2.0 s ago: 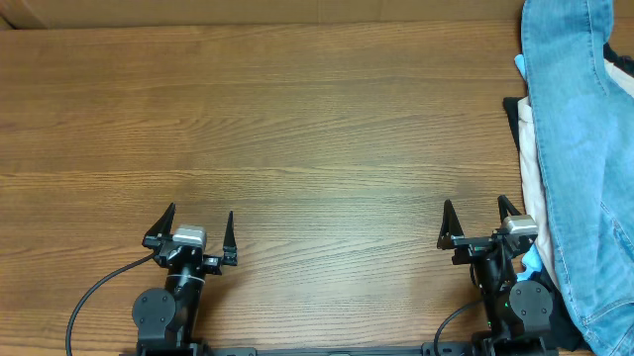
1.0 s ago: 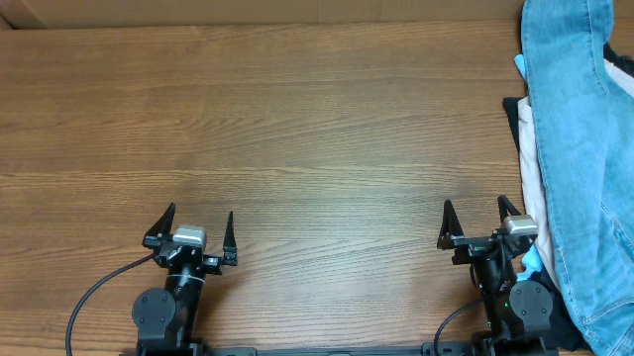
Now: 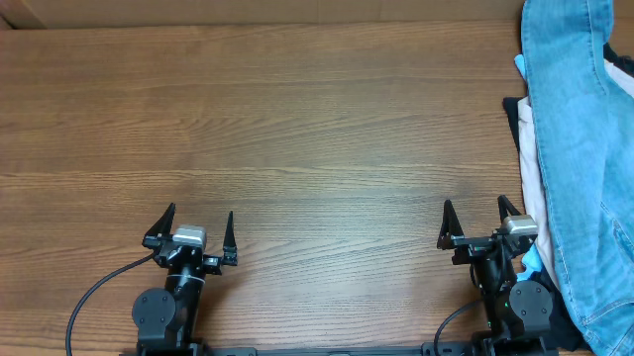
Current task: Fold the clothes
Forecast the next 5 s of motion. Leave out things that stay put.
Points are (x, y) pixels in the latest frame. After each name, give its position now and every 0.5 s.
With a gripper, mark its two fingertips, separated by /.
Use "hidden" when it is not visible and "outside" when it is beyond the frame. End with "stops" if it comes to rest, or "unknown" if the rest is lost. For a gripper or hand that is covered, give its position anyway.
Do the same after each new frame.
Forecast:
robot's left gripper: (175, 205)/(229, 212) (175, 205)/(229, 212) (175, 206)/(229, 211) (171, 207)/(225, 210) (171, 192)/(224, 193) (182, 175)/(232, 175) (181, 167)/(232, 168) (180, 163)/(231, 164) stops
robot's right gripper: (447, 202)/(499, 197) (447, 202)/(499, 197) (447, 202)/(499, 197) (456, 203)/(508, 204) (472, 179)/(527, 189) (484, 171)/(539, 188) (527, 218)/(576, 245) (547, 231)/(579, 248) (549, 237)/(575, 251) (554, 240)/(562, 244) (567, 212)/(568, 213)

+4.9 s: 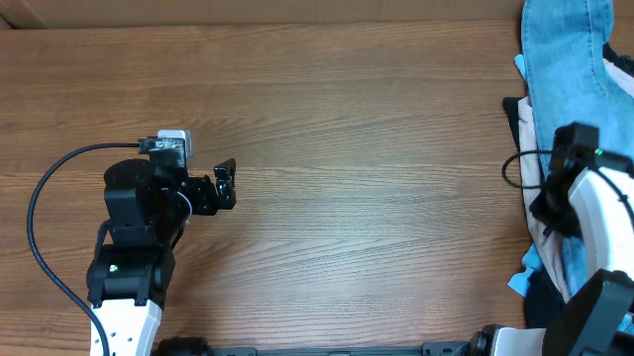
blue denim jeans: (589, 163) (557, 170) (482, 164) (479, 165) (478, 165) (478, 165) (473, 159) (464, 150) (439, 148) stops
robot's left gripper: (180, 160)/(231, 161) (178, 154)/(230, 155) (177, 151)/(230, 152) (239, 162)/(286, 171) (215, 162)/(261, 157) (200, 162)/(246, 153) (167, 165)/(212, 147) (149, 165)/(194, 144) (119, 157)/(165, 131) (208, 154)/(252, 144) (263, 181)/(292, 179)
robot's right gripper: (568, 229)/(568, 229) (461, 155)/(462, 156) (363, 144)/(384, 141) (417, 126)/(471, 132) (395, 203)/(444, 205) (361, 263)/(406, 253) (355, 287)/(388, 275) (356, 262)/(358, 261) (285, 221)/(317, 202) (362, 160)/(413, 154) (434, 144)/(488, 154)

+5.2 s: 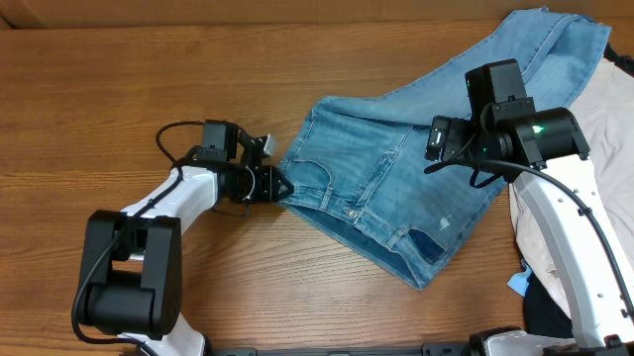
blue denim jeans: (439, 148) (341, 127) (269, 119) (266, 119) (250, 131) (218, 154) (202, 163) (202, 163) (215, 159) (252, 156) (252, 157)
robot's left gripper: (285, 189)/(292, 189) (194, 127)/(194, 127) (134, 166)/(169, 137) (139, 217)/(171, 190) (163, 222)/(169, 216) (49, 237)/(60, 225) (72, 235)/(107, 197) (126, 207)/(161, 183) (151, 230)/(183, 210) (146, 237)/(181, 216) (136, 236)/(179, 211)
robot's right gripper: (434, 145)/(489, 155) (435, 146)/(489, 156) (435, 146)/(489, 156) (435, 147)/(490, 157) (435, 148)/(490, 158) (435, 148)/(490, 158) (389, 138)/(433, 136) (362, 153)/(393, 153) (395, 122)/(395, 122) (480, 90)/(504, 98) (470, 120)/(504, 131)

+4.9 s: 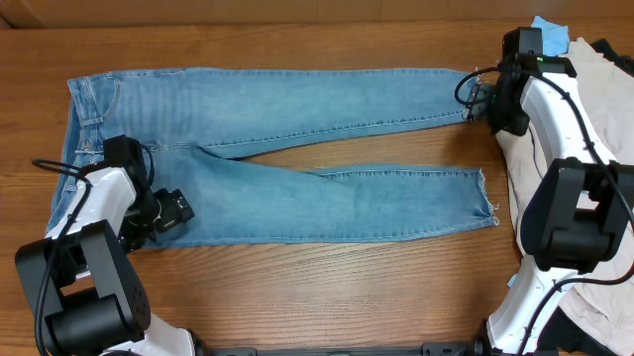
blue denim jeans: (252, 157) (252, 157) (252, 157) (252, 157) (252, 157) (252, 157) (252, 157) (252, 166) (270, 182) (270, 176) (253, 153)
robot's left gripper: (141, 245)/(183, 220) (89, 232)/(129, 194) (67, 256)/(98, 209) (67, 254)/(98, 208) (68, 258)/(99, 211) (69, 260)/(88, 223) (73, 254)/(89, 223) (92, 251)/(93, 250) (64, 259)/(64, 258) (57, 252)/(58, 251) (54, 179)/(54, 179)
robot's right gripper: (469, 118)/(503, 128) (485, 127)/(524, 144) (465, 176)/(500, 200) (466, 208)/(491, 236) (479, 219)/(479, 219) (479, 219)/(479, 219) (479, 219)/(479, 219) (483, 217)/(483, 217) (544, 199)/(544, 199) (544, 155)/(544, 155) (488, 84)/(488, 84)

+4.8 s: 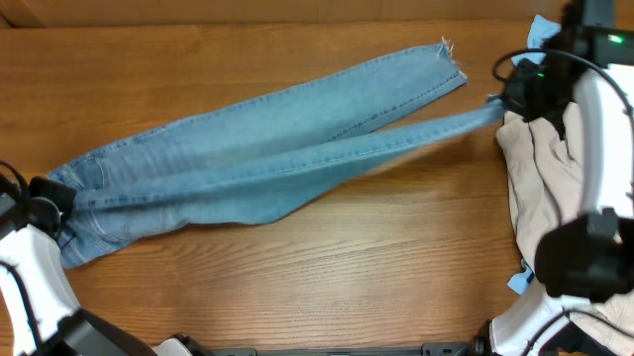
blue denim jeans: (254, 158) (252, 146) (249, 144) (248, 144) (251, 144) (253, 143) (254, 141) (254, 141) (254, 141) (258, 155) (258, 172)
robot's left gripper: (57, 201)/(57, 200) (62, 164)/(62, 163) (65, 163)/(65, 162) (56, 163)/(60, 156) (42, 174)/(66, 134) (92, 192)/(121, 157) (91, 197)/(121, 162) (91, 198)/(121, 162) (92, 199)/(122, 164) (92, 200)/(123, 165) (73, 210)/(108, 175)
robot's right gripper: (504, 103)/(504, 103) (482, 74)/(482, 74) (466, 72)/(466, 72) (454, 74)/(454, 75) (463, 67)/(463, 67) (461, 55)/(461, 55) (454, 61)/(479, 76) (453, 89)/(477, 99) (442, 83)/(455, 89) (457, 131)/(457, 132) (483, 162)/(484, 162)

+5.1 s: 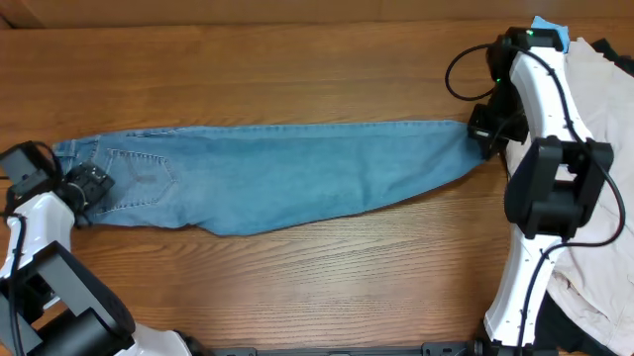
blue denim jeans: (258, 175) (260, 176) (260, 176) (260, 176) (262, 172) (265, 167) (268, 164) (268, 161) stops
robot's left gripper: (65, 215)/(99, 179) (63, 218)/(96, 182) (64, 217)/(97, 181) (65, 217)/(98, 181) (65, 216)/(98, 180) (69, 198)/(100, 164) (88, 177)/(95, 170) (110, 186)/(110, 186) (107, 183)/(108, 183) stops
robot's right gripper: (488, 158)/(488, 158) (485, 147)/(501, 151) (483, 140)/(499, 144) (480, 152)/(481, 152) (491, 114)/(491, 114) (491, 121)/(491, 121) (491, 122)/(491, 122) (492, 121)/(492, 121) (500, 102)/(500, 102) (496, 108)/(496, 108) (500, 121)/(500, 121)

